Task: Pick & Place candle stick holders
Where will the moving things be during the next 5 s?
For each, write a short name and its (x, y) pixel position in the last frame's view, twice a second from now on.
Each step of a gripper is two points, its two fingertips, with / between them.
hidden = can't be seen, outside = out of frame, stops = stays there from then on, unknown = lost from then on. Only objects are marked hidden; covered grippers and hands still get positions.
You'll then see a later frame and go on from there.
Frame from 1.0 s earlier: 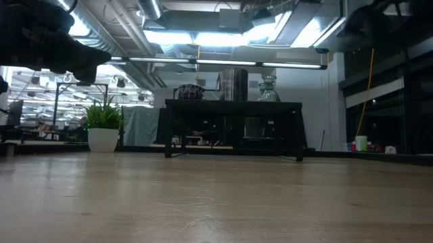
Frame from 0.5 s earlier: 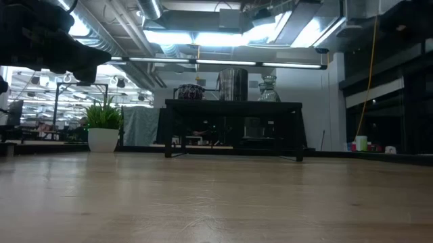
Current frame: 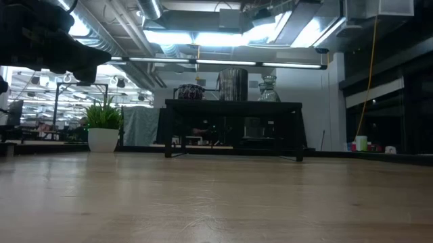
ribbed clear glass candlestick holder: hidden hidden hidden hidden hidden hidden hidden (361, 47) (306, 53) (288, 63) (283, 74)
robot's right gripper: outside outside outside outside outside outside outside (405, 24)/(378, 39) (304, 33)/(303, 42) (275, 61)/(281, 65) (274, 77)/(282, 80)

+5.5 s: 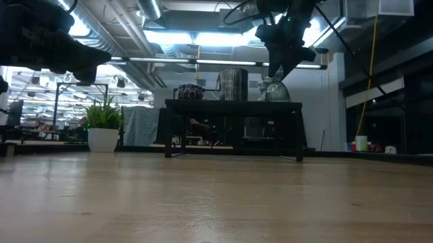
robot's right gripper: (271, 78)/(279, 81) (270, 78)/(280, 82) (269, 78)/(281, 82) (269, 63)/(282, 69) (290, 54)/(295, 58) (286, 82)/(287, 83) (283, 91)/(283, 91) (280, 89)/(280, 89) (279, 82)/(279, 82) (273, 35)/(273, 35) (278, 8)/(277, 8)

